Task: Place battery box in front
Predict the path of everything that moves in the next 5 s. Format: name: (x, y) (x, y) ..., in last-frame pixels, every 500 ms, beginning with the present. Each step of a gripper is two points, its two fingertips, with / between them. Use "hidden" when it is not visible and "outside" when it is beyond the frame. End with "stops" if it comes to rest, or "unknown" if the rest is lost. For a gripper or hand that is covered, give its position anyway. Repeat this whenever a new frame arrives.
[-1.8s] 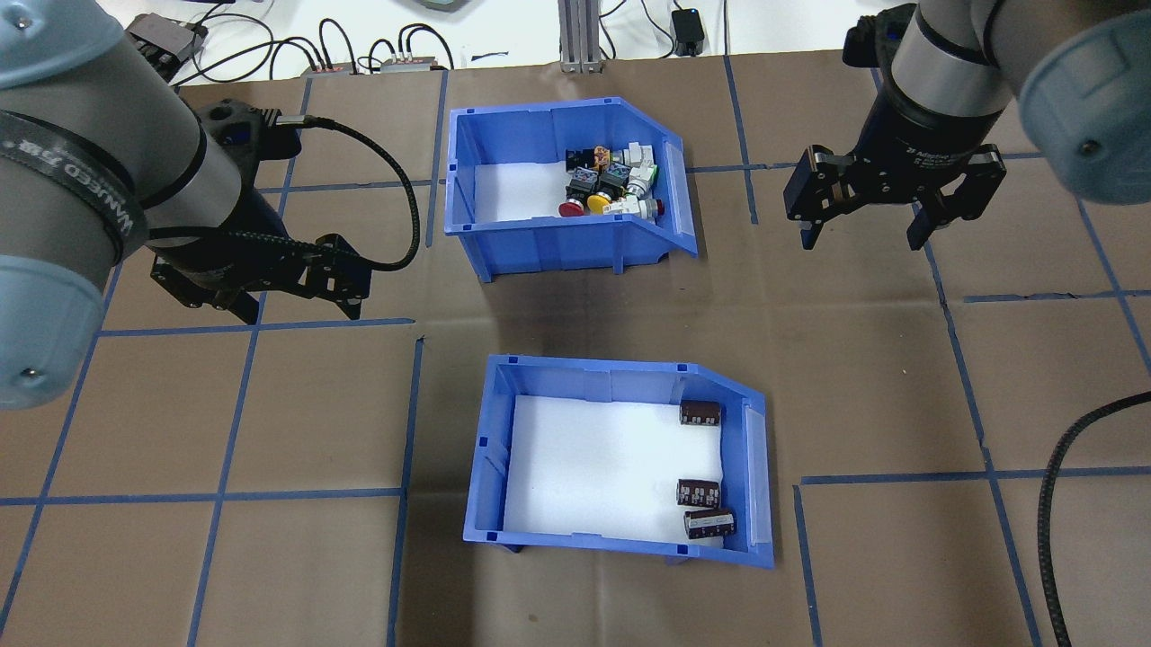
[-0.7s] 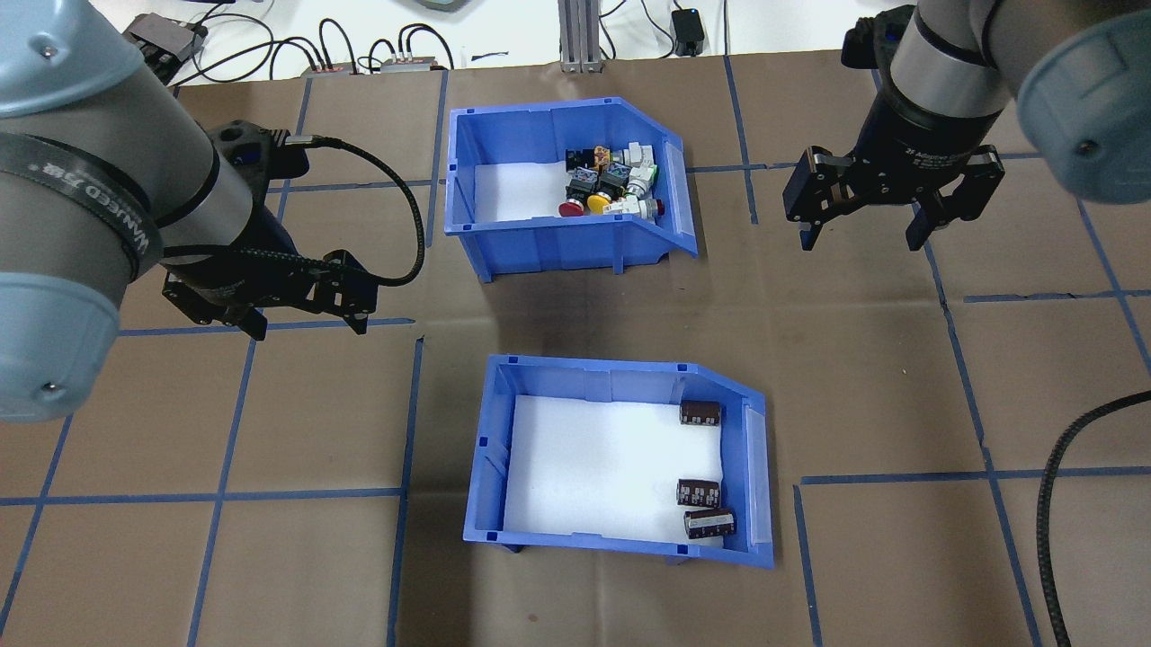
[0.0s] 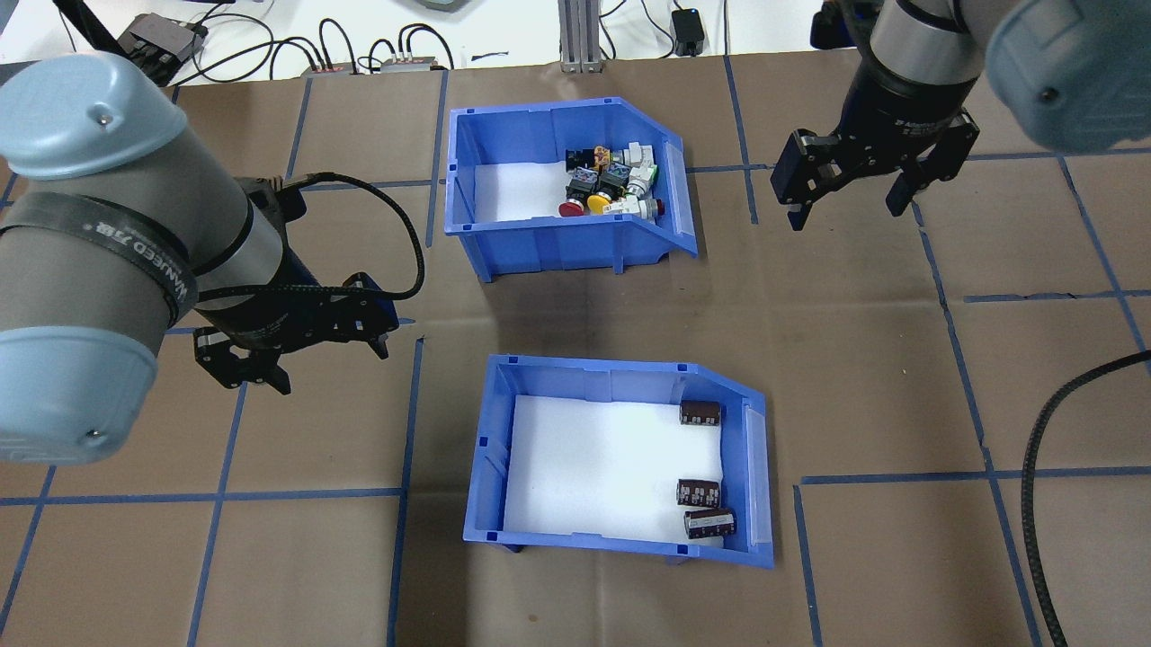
blue bin with black batteries: (621, 460) (621, 460) (621, 460) (621, 460) (621, 460) (621, 460) (621, 460) (621, 460) (623, 457) (608, 428) (517, 348)
blue bin with colorful push buttons: (568, 189) (568, 189) (568, 189) (568, 189) (568, 189) (568, 189) (568, 189) (570, 182) (611, 151) (715, 125) (838, 137)
robot's left gripper: (290, 383)/(380, 352) (363, 462)/(438, 400) (444, 540)/(485, 452) (508, 570)/(524, 475) (555, 562)/(569, 472) (570, 581)/(584, 493) (565, 582)/(578, 502) (575, 568)/(581, 536) (586, 545)/(586, 545) (571, 510)/(571, 510) (468, 426)/(468, 426)
robot's right gripper: (796, 223)/(889, 210) (715, 189)/(787, 151) (629, 209)/(667, 151) (575, 225)/(584, 161) (554, 246)/(556, 184) (546, 261)/(548, 207) (539, 250)/(539, 242) (539, 230)/(539, 230) (576, 189)/(576, 189) (686, 160)/(686, 160) (824, 175)/(824, 175)

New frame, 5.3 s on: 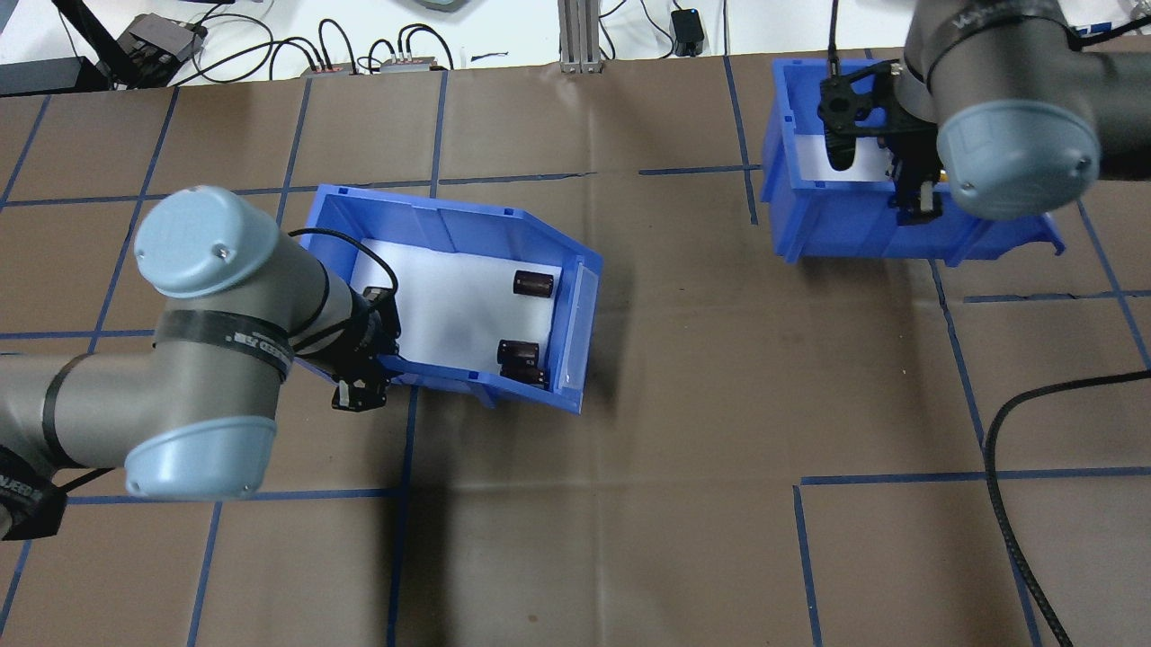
blue bin with black batteries: (446, 297) (445, 213) (510, 168) (587, 175) (617, 191) (613, 205) stops
blue bin with colorful push buttons: (906, 158) (944, 216) (953, 237) (953, 237) (952, 241) (941, 269) (912, 315) (854, 351) (792, 373) (727, 384) (681, 393)
robot's left gripper: (402, 370)/(402, 370) (401, 273)/(401, 273) (481, 228)/(481, 228) (564, 231)/(564, 231) (590, 268)/(590, 219) (579, 282)/(582, 224) (458, 243)/(494, 185) (340, 190)/(412, 151) (290, 168)/(376, 163) (286, 178)/(371, 184) (274, 214)/(361, 222)
robot's right gripper: (897, 206)/(897, 206) (964, 276)/(964, 276) (974, 300)/(974, 300) (974, 302)/(974, 302) (972, 303)/(972, 303) (969, 326)/(969, 326) (937, 385)/(937, 385) (860, 423)/(860, 423) (786, 453)/(786, 453) (704, 467)/(704, 467) (639, 475)/(639, 475)

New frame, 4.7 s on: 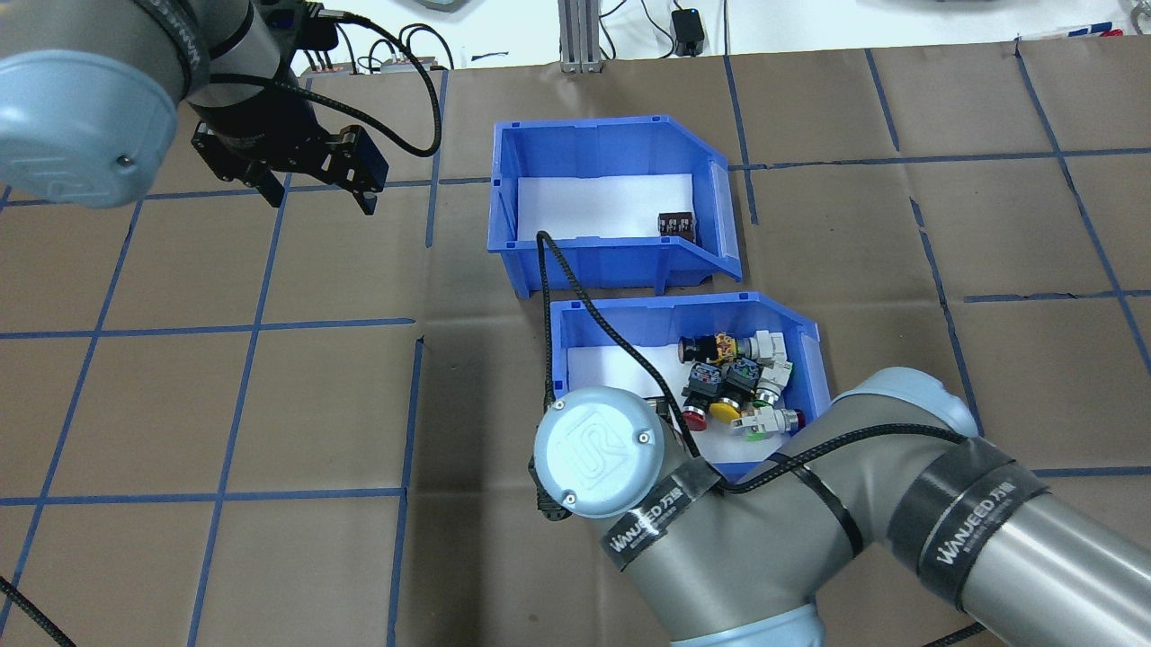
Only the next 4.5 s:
blue bin with colorful push buttons: (692, 390) (671, 396) (651, 401) stops
robot's left gripper: (282, 199)/(368, 206) (268, 220)/(356, 230) (270, 223)/(357, 233) (269, 228)/(357, 238) (269, 236)/(358, 246) (268, 261)/(358, 271) (260, 270)/(352, 280) stops
robot's right gripper: (670, 474)/(670, 474) (629, 477)/(629, 475) (630, 517)/(625, 433) (657, 474)/(661, 388) (720, 422)/(751, 340) (806, 361)/(882, 311) (850, 299)/(956, 300) (838, 234)/(944, 246) (819, 221)/(919, 232) (796, 228)/(896, 235)

